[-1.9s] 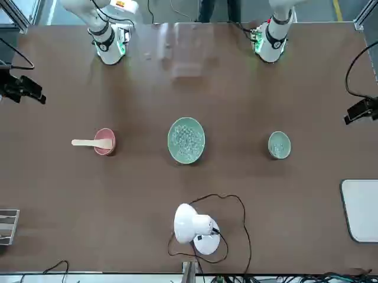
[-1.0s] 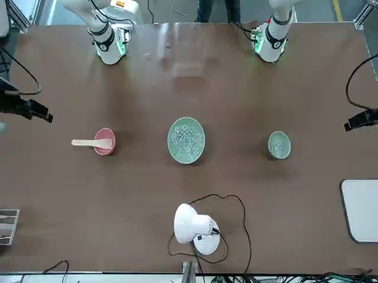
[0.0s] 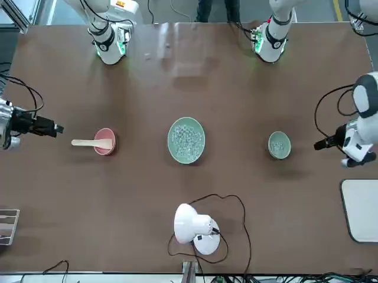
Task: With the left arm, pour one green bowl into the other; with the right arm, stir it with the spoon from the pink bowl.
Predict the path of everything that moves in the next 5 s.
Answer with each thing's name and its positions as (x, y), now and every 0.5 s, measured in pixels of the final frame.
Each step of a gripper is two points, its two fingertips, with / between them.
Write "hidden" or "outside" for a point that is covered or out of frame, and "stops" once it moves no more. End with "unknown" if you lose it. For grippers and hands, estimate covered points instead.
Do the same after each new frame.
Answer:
small green bowl: (279, 145) (279, 145) (279, 145) (279, 145) (280, 145) (281, 147) (288, 150) (281, 147) (258, 143) (236, 139) (226, 144)
left gripper: (63, 133)/(63, 127) (66, 137)/(67, 132) (69, 142)/(70, 136) (73, 145)/(74, 140) (76, 144)/(77, 139) (79, 143)/(79, 139) (79, 142)/(80, 138) (80, 142)/(80, 138) (80, 142)/(81, 138) (80, 143)/(81, 139) (77, 142)/(78, 138)
right gripper: (315, 150)/(314, 145) (305, 148)/(304, 143) (294, 146)/(294, 140) (285, 146)/(285, 139) (284, 147)/(285, 141) (288, 148)/(288, 143) (296, 149)/(296, 144) (289, 146)/(288, 141) (262, 140)/(262, 135) (236, 134)/(236, 129) (227, 137)/(229, 134)

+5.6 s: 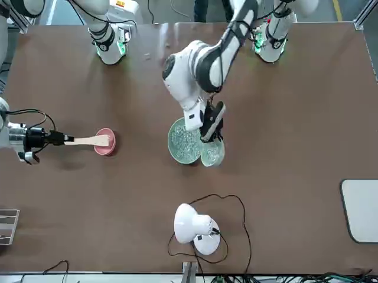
small green bowl: (213, 150) (203, 145) (201, 145) (198, 143) (201, 142) (204, 144) (206, 147) (209, 150) (237, 152) (265, 153) (284, 152)
flat wooden spoon: (88, 141) (82, 140) (81, 138) (81, 138) (81, 138) (81, 138) (82, 138) (82, 137) (104, 133) (125, 129) (150, 126)
left gripper: (74, 141)/(74, 137) (67, 141)/(67, 136) (66, 140)/(66, 135) (66, 139)/(66, 134) (66, 139)/(66, 134) (66, 139)/(66, 134) (66, 139)/(66, 134) (67, 139)/(67, 134) (89, 134)/(90, 129) (112, 129)/(113, 124) (141, 125)/(142, 119)
right gripper: (217, 140)/(221, 139) (207, 135)/(212, 133) (204, 134)/(208, 133) (201, 130)/(205, 128) (205, 130)/(209, 128) (208, 133)/(212, 131) (210, 136)/(214, 135) (212, 140)/(216, 139) (239, 145)/(243, 143) (267, 150)/(269, 147) (288, 151)/(291, 148)

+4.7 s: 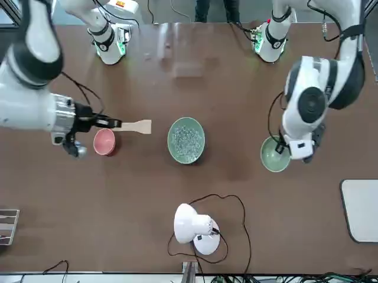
small green bowl: (276, 154) (289, 152) (286, 154) (282, 156) (282, 154) stops
flat wooden spoon: (133, 127) (162, 125) (170, 128) (179, 131) (179, 133) (180, 135) (182, 137) (186, 139) (183, 145) (179, 146) (182, 141)
left gripper: (121, 127)/(122, 121) (155, 123)/(156, 117) (165, 124)/(167, 120) (175, 126)/(178, 123) (177, 128)/(180, 125) (178, 130)/(181, 127) (180, 132)/(183, 129) (184, 134)/(187, 132) (180, 141)/(184, 139) (177, 143)/(180, 141) (180, 137)/(183, 135)
right gripper: (278, 152)/(280, 149) (295, 151)/(298, 148) (291, 153)/(293, 150) (286, 154)/(289, 153) (291, 159)/(292, 155) (297, 164)/(295, 158) (316, 160)/(314, 154) (346, 150)/(342, 145) (339, 131)/(336, 125) (325, 122)/(323, 115) (327, 122)/(325, 115)

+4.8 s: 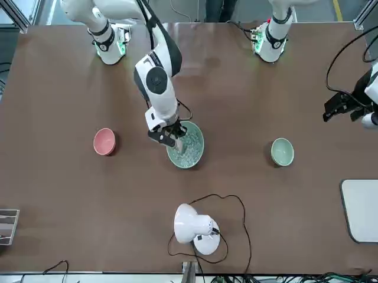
flat wooden spoon: (179, 143) (187, 137) (185, 141) (178, 147) (177, 142) (170, 135) (150, 131) (131, 133) (106, 126) (94, 126) (87, 130)
left gripper: (177, 140)/(180, 137) (184, 133)/(188, 131) (182, 138)/(186, 135) (176, 143)/(180, 140) (174, 135)/(178, 132) (164, 129)/(168, 126) (143, 127)/(145, 123) (123, 131)/(125, 126) (95, 124)/(96, 119) (83, 124)/(84, 119) (76, 127)/(77, 122)

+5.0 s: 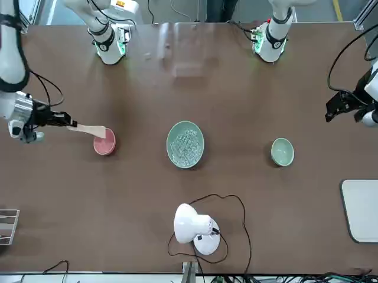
flat wooden spoon: (87, 130) (80, 131) (83, 134) (89, 139) (91, 140) (92, 141) stops
left gripper: (76, 127)/(77, 122) (67, 126)/(69, 122) (69, 129)/(71, 125) (75, 134)/(77, 129) (77, 136)/(80, 132) (79, 137)/(81, 133) (78, 139)/(81, 134) (77, 140)/(80, 134) (75, 141)/(78, 134) (73, 144)/(75, 137) (68, 140)/(70, 133)

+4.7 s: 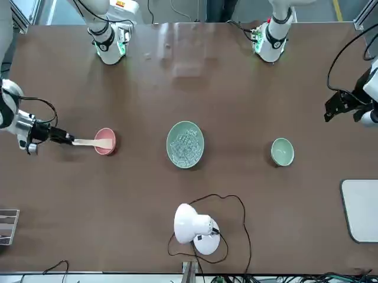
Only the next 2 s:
left gripper: (72, 145)/(74, 138) (66, 137)/(68, 130) (60, 129)/(61, 123) (60, 112)/(62, 105) (53, 101)/(55, 94)

